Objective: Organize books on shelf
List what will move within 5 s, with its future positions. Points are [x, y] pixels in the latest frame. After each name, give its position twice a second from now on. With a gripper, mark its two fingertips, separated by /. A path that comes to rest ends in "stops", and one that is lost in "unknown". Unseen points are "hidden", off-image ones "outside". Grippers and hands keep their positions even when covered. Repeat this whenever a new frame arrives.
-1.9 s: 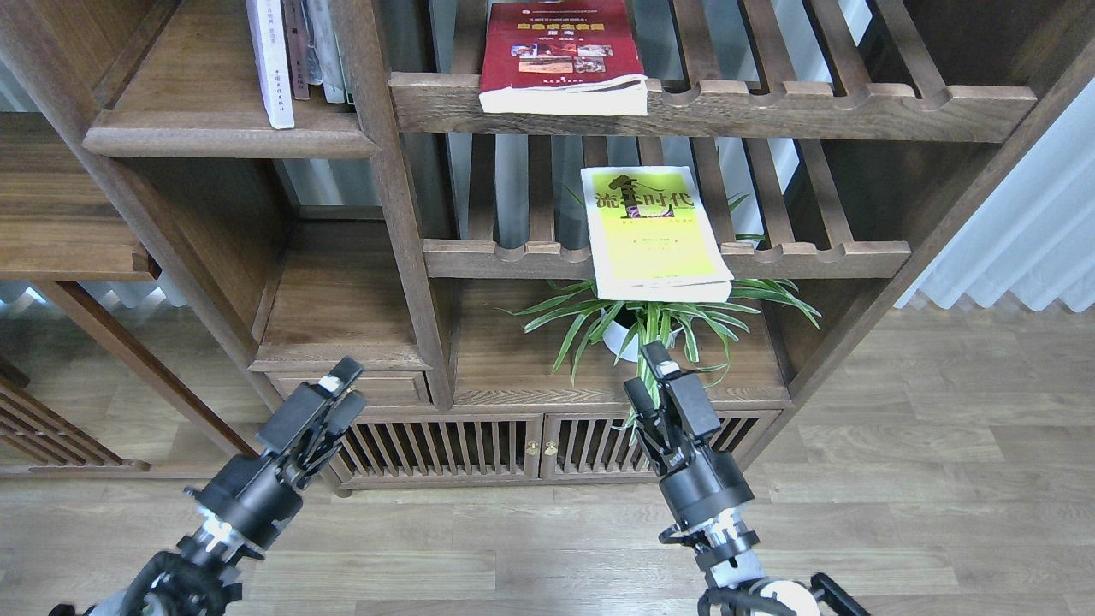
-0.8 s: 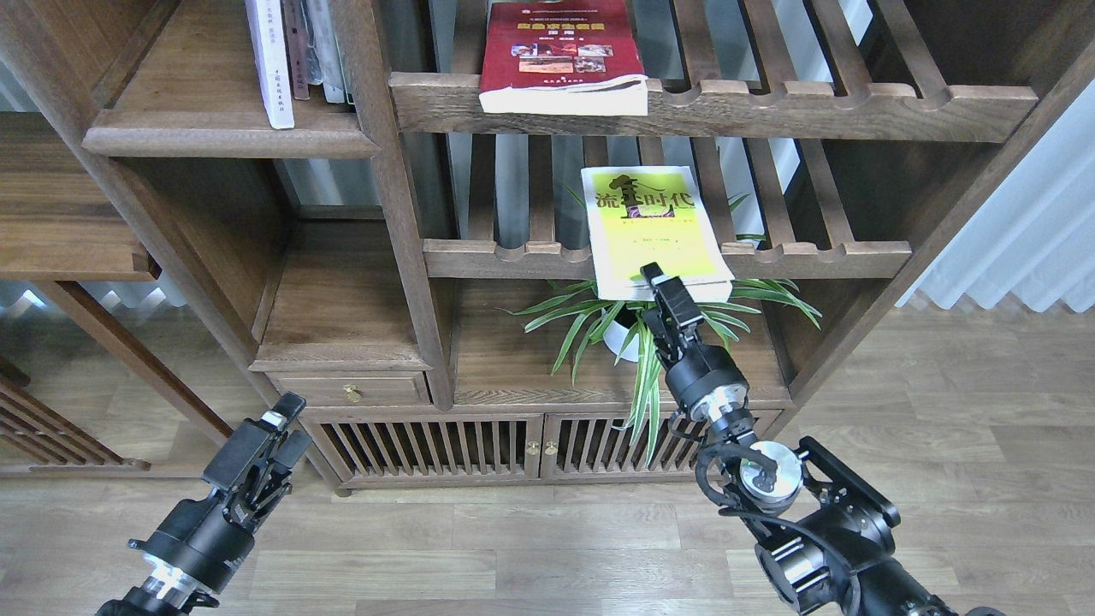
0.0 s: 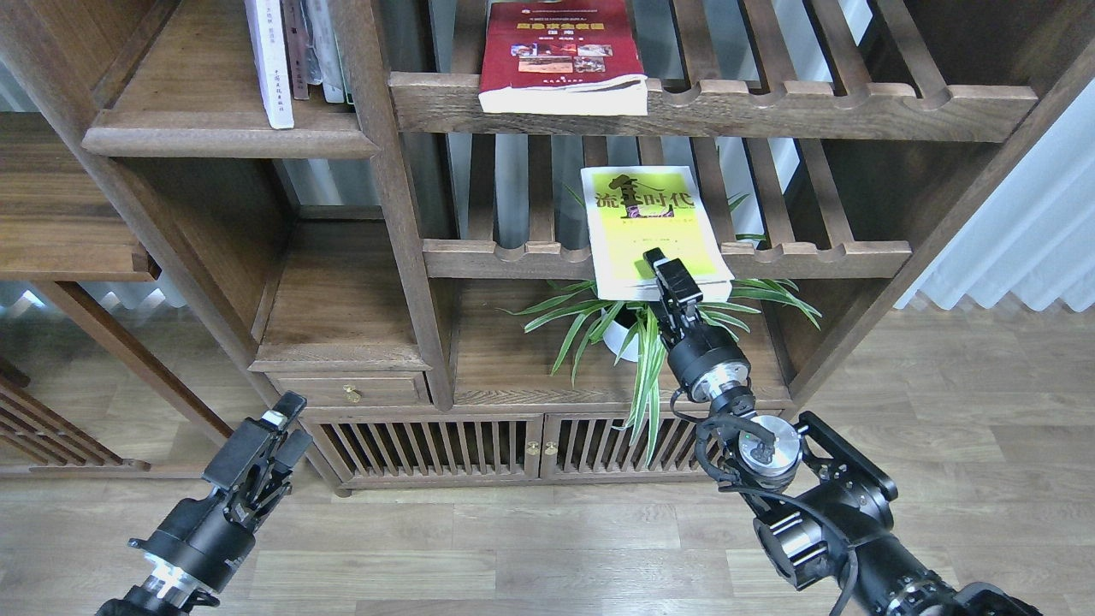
yellow-green book: [655, 231] [657, 224] [610, 246] [550, 358] [497, 441] [466, 482] [462, 488] [462, 488] [461, 487] [456, 484] [442, 483]
robot's left gripper: [278, 390]/[348, 430] [274, 390]/[345, 429] [290, 394]/[360, 434] [282, 401]/[351, 434] [276, 436]/[342, 469] [316, 433]/[378, 473] [348, 431]/[407, 475] [364, 426]/[418, 471] [423, 442]/[442, 460] [432, 439]/[436, 442] [419, 450]/[421, 451]
robot's right gripper: [669, 267]/[636, 279] [648, 259]/[645, 260] [596, 301]/[593, 302] [549, 411]/[546, 412] [506, 484]/[503, 486] [478, 524]/[474, 528] [469, 539]/[465, 543] [468, 541]/[464, 545] [467, 541]/[464, 545] [467, 542]/[464, 546] [518, 501]/[457, 569]

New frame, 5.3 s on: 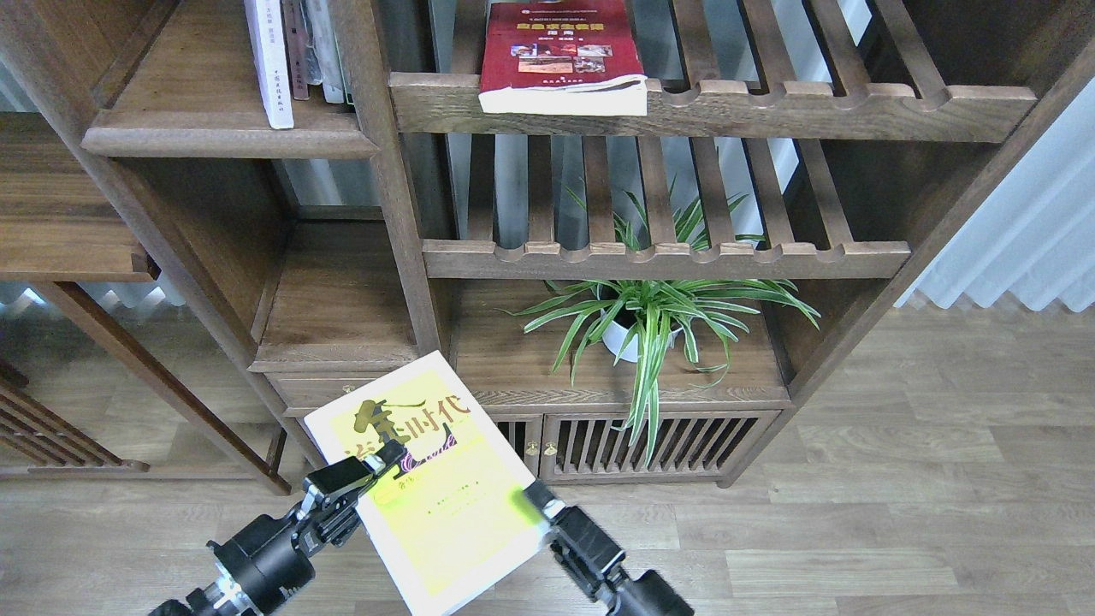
yellow-green book: [431, 484] [324, 514] [250, 563] [139, 534] [39, 485] [6, 422] [14, 298] [22, 173] [49, 68] [116, 32] [130, 11]
robot's left gripper: [410, 451]/[412, 453] [307, 490]/[308, 491] [238, 544]/[238, 544] [70, 537]/[71, 538] outside outside outside outside outside outside outside
robot's right gripper: [578, 465]/[515, 519] [621, 453]/[557, 499] [628, 453]/[564, 498] [615, 451]/[552, 496] [615, 452]/[552, 497] [615, 448]/[552, 494] [615, 445]/[552, 490] [614, 435]/[551, 481] stops

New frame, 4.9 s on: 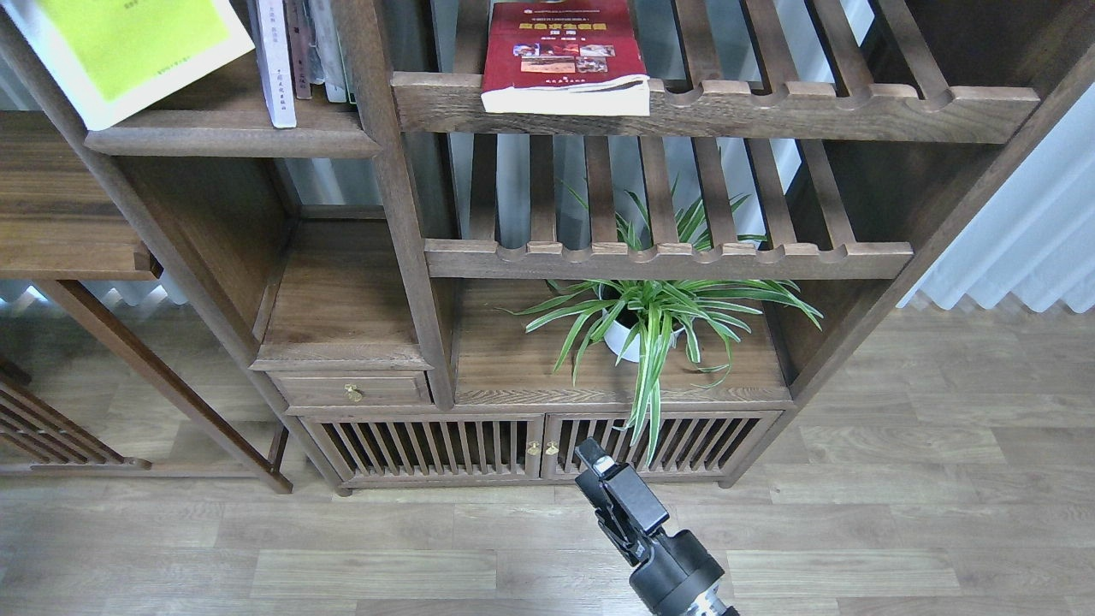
yellow-green book: [115, 10] [181, 14] [214, 22] [219, 21] [224, 19] [234, 18] [237, 18] [232, 19] [227, 20] [226, 26] [228, 29]
robot's right gripper: [614, 433]/[551, 478] [614, 430]/[551, 475] [614, 428]/[551, 473] [614, 427]/[550, 472] [615, 427]/[551, 471] [612, 427]/[548, 471] [615, 427]/[550, 471] [616, 424]/[551, 467] [620, 422]/[554, 463] [623, 417]/[557, 457] [638, 410]/[572, 449]

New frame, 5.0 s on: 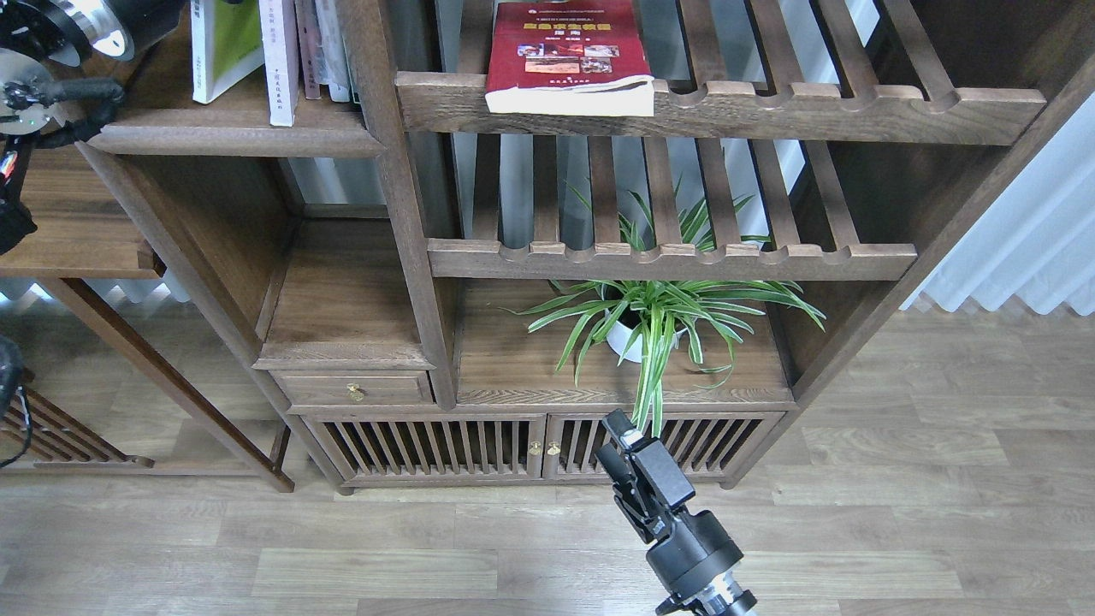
robot's left gripper: outside outside outside/[259, 41] outside/[240, 59] [237, 147]/[278, 202] [264, 332]/[313, 395] [259, 419]/[309, 474] [253, 420]/[304, 475] [252, 415]/[303, 469] stops
robot's right gripper: [637, 410]/[571, 449] [650, 413]/[584, 452] [650, 413]/[584, 451] [645, 405]/[578, 443] [665, 373]/[596, 407] [641, 329]/[567, 364] [584, 263]/[505, 313] [570, 169]/[490, 219] [559, 112]/[479, 167] [568, 79]/[490, 133] [588, 55]/[509, 108]

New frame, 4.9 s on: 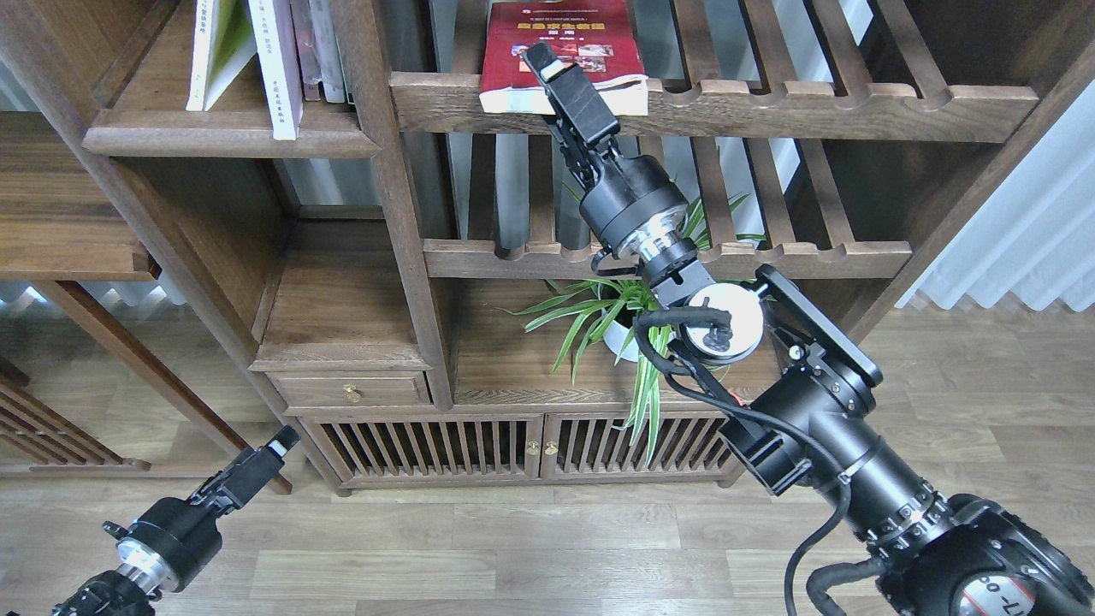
red book: [563, 51] [563, 51] [566, 36] [569, 30] [565, 19] [555, 4] [598, 7] [696, 71] [762, 184] [729, 360] [560, 413]
robot's left gripper: [256, 411]/[307, 465] [263, 403]/[313, 458] [265, 402]/[316, 456] [267, 400]/[318, 455] [269, 395]/[319, 450] [269, 394]/[320, 449] [269, 392]/[324, 442] [258, 393]/[316, 438] [245, 374]/[310, 409] [305, 398]/[367, 430] [355, 376]/[415, 399]
robot's right gripper: [588, 53]/[508, 105] [588, 46]/[509, 100] [594, 25]/[513, 78] [593, 22]/[516, 73] [560, 37]/[541, 50] [545, 32]/[540, 35] [571, 39]/[566, 41] [698, 123]/[694, 124] [759, 284]/[756, 285] [724, 422]/[721, 422] [556, 456]/[553, 458]

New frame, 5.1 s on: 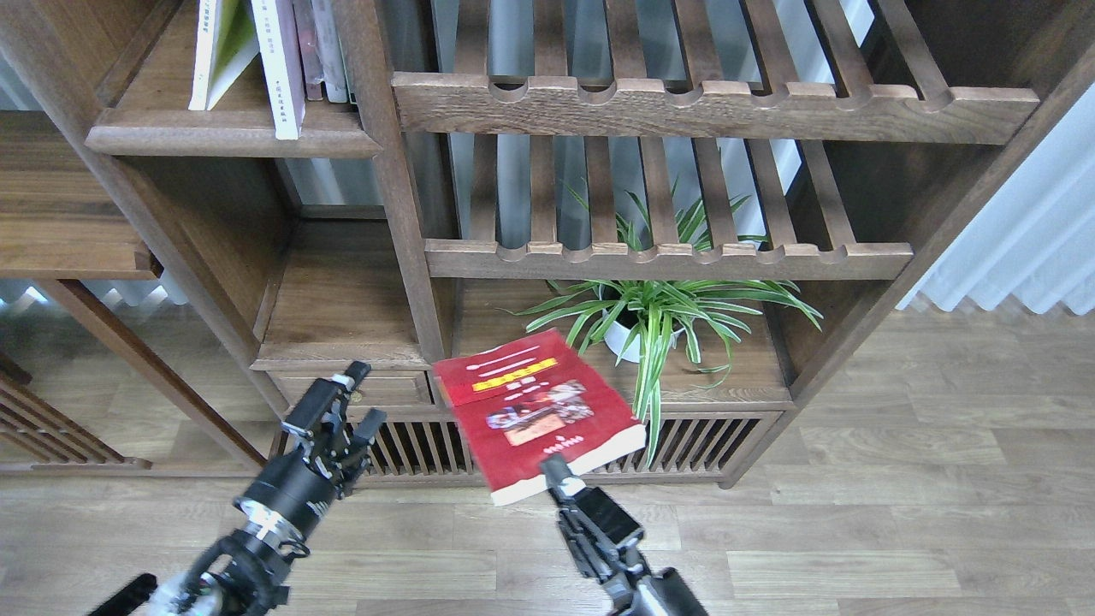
red book: [539, 416] [500, 397] [486, 409] [470, 408] [432, 416] [391, 441] [246, 395] [97, 313] [35, 165] [26, 17] hidden
robot's left gripper: [351, 371]/[411, 395] [383, 334]/[441, 375] [424, 345]/[461, 376] [452, 357]/[455, 359] [377, 355]/[377, 355] [371, 405]/[371, 405] [183, 411]/[183, 411] [62, 300]/[62, 300] outside outside outside
robot's right gripper: [539, 455]/[536, 457] [512, 437]/[509, 439] [490, 454]/[487, 456] [488, 454]/[483, 457] [601, 390]/[526, 438] [647, 345]/[570, 382] [638, 330]/[566, 365] [635, 324]/[563, 360] [633, 317]/[562, 353] stops

